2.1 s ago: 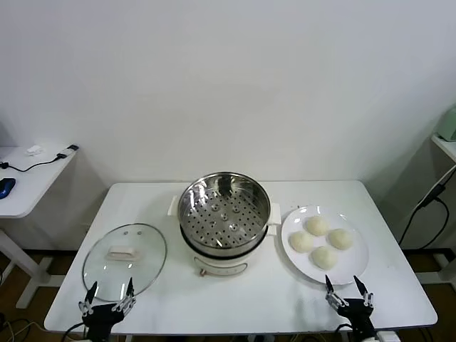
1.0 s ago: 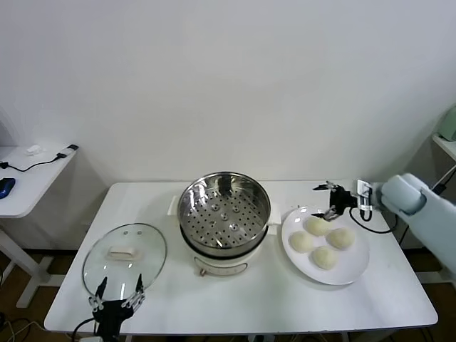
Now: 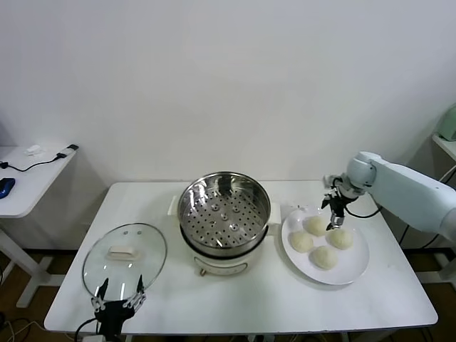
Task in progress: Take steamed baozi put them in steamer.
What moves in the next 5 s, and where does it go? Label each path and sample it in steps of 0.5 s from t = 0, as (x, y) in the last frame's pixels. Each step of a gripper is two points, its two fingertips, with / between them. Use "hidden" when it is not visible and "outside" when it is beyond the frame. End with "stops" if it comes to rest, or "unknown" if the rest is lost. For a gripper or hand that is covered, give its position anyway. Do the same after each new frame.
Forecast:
white baozi: (316, 226) (316, 226) (314, 217) (300, 202) (246, 178) (229, 191) (227, 195) stops
robot's left gripper: (106, 277)/(139, 273) (108, 278)/(141, 274) (109, 277)/(142, 273) (112, 274)/(145, 270) (117, 275)/(150, 272) stops
robot's right gripper: (322, 213)/(326, 234) (318, 215)/(321, 237) (317, 217)/(319, 234) (286, 175)/(293, 193) (225, 180)/(245, 191) (219, 192)/(239, 197) (217, 195)/(238, 200) (214, 184)/(238, 193) (270, 162)/(288, 183) (308, 206)/(317, 230) (308, 226)/(312, 250)

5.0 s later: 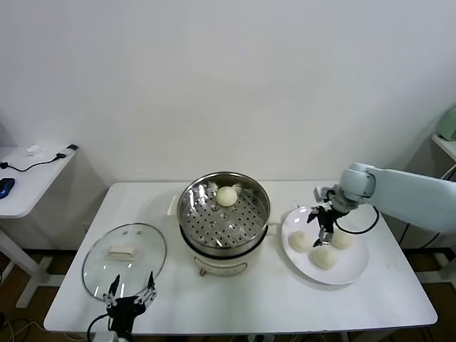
white baozi: (301, 242) (301, 242) (302, 233) (280, 213) (240, 189) (211, 201) (202, 213) stops
robot's right gripper: (308, 226)/(312, 250) (302, 231)/(305, 252) (303, 227)/(306, 245) (290, 177)/(293, 196) (235, 176)/(238, 196) (209, 197)/(210, 216) (203, 205)/(203, 224) (205, 190)/(209, 215) (286, 180)/(295, 205) (327, 222)/(336, 248) (327, 242)/(333, 267)

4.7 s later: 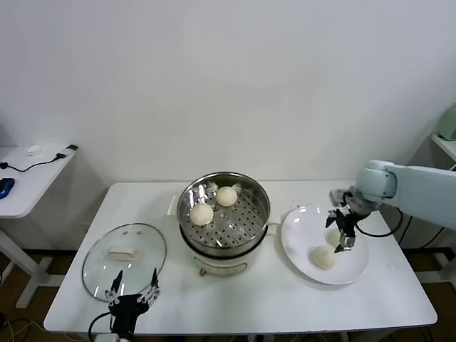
white baozi: (324, 257) (323, 247) (321, 236) (303, 204) (258, 197) (231, 224) (223, 236) stops
robot's right gripper: (328, 233)/(336, 258) (326, 245)/(332, 270) (324, 243)/(328, 261) (298, 182)/(308, 200) (239, 193)/(259, 204) (220, 227)/(241, 233) (210, 237)/(233, 241) (215, 210)/(244, 219) (297, 175)/(316, 197) (340, 205)/(351, 228) (344, 224)/(351, 247)

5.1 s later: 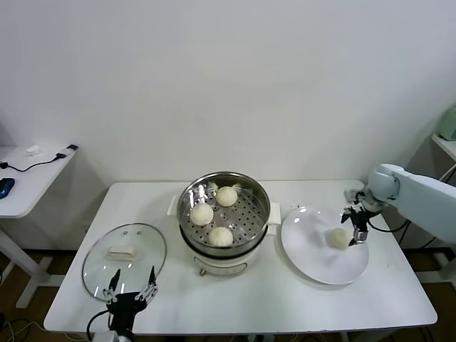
white baozi: (341, 239) (341, 239) (332, 220) (291, 181) (246, 193) (246, 213) (246, 217) stops
robot's left gripper: (118, 268)/(151, 264) (118, 267)/(151, 264) (122, 266)/(155, 263) (123, 263)/(156, 261) (119, 262)/(152, 259) (120, 261)/(153, 258) (119, 260)/(152, 257) (117, 257)/(151, 254) (105, 247)/(139, 243) (96, 237)/(132, 237) (90, 239)/(120, 247)
robot's right gripper: (343, 225)/(350, 248) (340, 230)/(345, 248) (332, 214)/(337, 232) (281, 164)/(286, 183) (247, 189)/(252, 208) (248, 207)/(252, 225) (245, 200)/(249, 225) (241, 148)/(237, 173) (297, 123)/(277, 140) (335, 180)/(310, 185) (342, 243)/(316, 243)

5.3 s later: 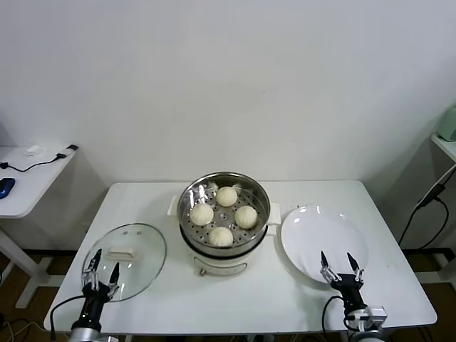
glass lid with white handle: (125, 262) (125, 262) (125, 262) (125, 262) (120, 259) (108, 237) (129, 209) (189, 209) (223, 207) stops
robot's left gripper: (101, 248)/(119, 261) (109, 244)/(120, 258) (110, 235)/(118, 249) (114, 239)/(117, 246) (115, 243)/(116, 245) (89, 216)/(90, 218) (107, 184)/(109, 185) (172, 185)/(173, 187) (210, 180)/(211, 182) (217, 182)/(218, 184) (215, 184)/(216, 186)
robot's right gripper: (345, 255)/(319, 253) (350, 260)/(323, 258) (352, 259)/(325, 256) (350, 258)/(323, 254) (351, 254)/(324, 251) (351, 252)/(324, 249) (348, 249)/(321, 248) (348, 250)/(321, 249) (352, 253)/(325, 251) (355, 254)/(327, 252) (356, 254)/(328, 252)

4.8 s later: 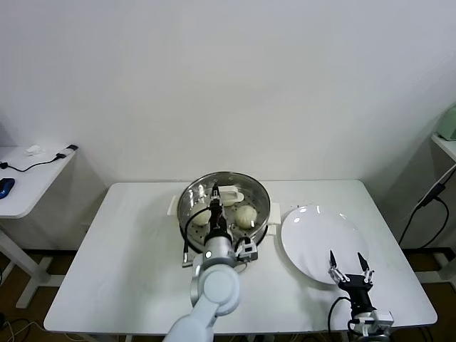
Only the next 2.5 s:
robot's left gripper: (216, 184)/(217, 186) (217, 185)/(217, 187) (216, 186)/(217, 190) (215, 181)/(220, 198) (183, 175)/(208, 193) (123, 207)/(154, 214)
robot's right gripper: (356, 254)/(328, 252) (356, 253)/(328, 251) (355, 252)/(328, 250) (355, 252)/(327, 249) (349, 245)/(321, 244) (349, 244)/(321, 243)

